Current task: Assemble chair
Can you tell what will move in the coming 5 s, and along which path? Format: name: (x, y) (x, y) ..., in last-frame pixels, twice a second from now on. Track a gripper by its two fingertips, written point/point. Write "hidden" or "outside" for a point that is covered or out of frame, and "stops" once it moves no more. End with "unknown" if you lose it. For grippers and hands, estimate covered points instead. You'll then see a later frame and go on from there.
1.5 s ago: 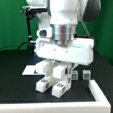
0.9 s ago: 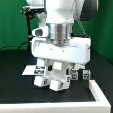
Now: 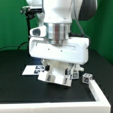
white chair assembly: (60, 71) (60, 71) (60, 71) (59, 71) (58, 71) (58, 71) (58, 71) (58, 71) (60, 69) stops
white tagged cube nut: (75, 75) (75, 75) (75, 75) (75, 75) (75, 75) (75, 75) (75, 75) (75, 75) (74, 75) (72, 78) (71, 79)
robot gripper: (47, 71)/(67, 75) (52, 68)/(71, 72) (56, 66)/(76, 69) (57, 68)/(77, 72) (55, 73)/(75, 76) (53, 71)/(74, 74) (53, 63)/(73, 65) (56, 58)/(76, 60) (62, 58)/(82, 60) (62, 58)/(82, 60) (64, 58)/(84, 60)

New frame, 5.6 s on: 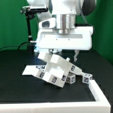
white chair assembly: (57, 70) (55, 70) (52, 71) (50, 72) (48, 73) stops
robot gripper: (53, 60)/(75, 62) (49, 63)/(69, 65) (44, 67)/(65, 69) (40, 73)/(61, 76) (36, 78)/(58, 81) (36, 78)/(58, 81) (35, 76)/(57, 79) (35, 70)/(57, 73) (37, 62)/(60, 64) (38, 58)/(61, 58) (45, 56)/(66, 56)

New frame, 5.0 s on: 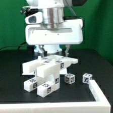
white chair assembly: (48, 73) (48, 73) (48, 73) (48, 73) (48, 73) (48, 74) (45, 76) (41, 80) (37, 82) (29, 82) (29, 82)
robot gripper: (45, 56)/(66, 56) (51, 56)/(71, 56) (61, 54)/(79, 54) (65, 54)/(82, 55) (67, 56)/(84, 58) (60, 61)/(77, 63) (51, 63)/(69, 65) (45, 64)/(64, 67) (41, 65)/(61, 68) (36, 68)/(56, 71) (52, 64)/(69, 66)

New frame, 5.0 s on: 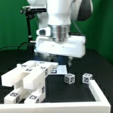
white tagged cube nut: (87, 78) (87, 78) (87, 78) (87, 78) (87, 78) (85, 75) (76, 58) (77, 59) (63, 54) (53, 52) (43, 53)
robot gripper: (52, 64)/(69, 66) (64, 66)/(83, 70) (73, 70)/(93, 74) (78, 74)/(98, 79) (80, 77)/(95, 81) (79, 74)/(89, 76) (70, 58)/(81, 60) (70, 58)/(81, 60) (58, 54)/(69, 55) (47, 51)/(59, 52) (37, 54)/(49, 54)

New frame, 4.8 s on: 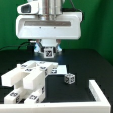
white chair assembly: (29, 82) (29, 82) (29, 82) (29, 82) (29, 82) (28, 82) (27, 82) (27, 82) (27, 82) stops
white tagged cube nut: (49, 52) (37, 55) (37, 57) (39, 61) (38, 62) (37, 64) (36, 65) (36, 65) stops
robot gripper: (43, 52)/(55, 53) (31, 55)/(43, 56) (31, 58)/(43, 58) (32, 61)/(45, 62) (32, 62)/(44, 63) (31, 64)/(43, 65) (30, 65)/(42, 66) (30, 65)/(41, 66) (30, 64)/(40, 67) (31, 64)/(38, 68) (31, 63)/(38, 69)

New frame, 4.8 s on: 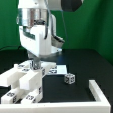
white chair assembly: (26, 82) (26, 82) (26, 82) (26, 82) (25, 82) (24, 82) (22, 82) (20, 83) stops
white tagged cube nut: (35, 65) (35, 65) (35, 65) (35, 65) (35, 65) (33, 65) (31, 66) (29, 66) stops
robot gripper: (32, 63)/(37, 69) (29, 63)/(40, 69) (26, 63)/(43, 69) (24, 64)/(46, 67) (23, 64)/(43, 65) (26, 65)/(39, 65) (26, 64)/(35, 66) (26, 63)/(30, 68) (23, 61)/(33, 68) (18, 62)/(37, 67) (16, 64)/(39, 66)

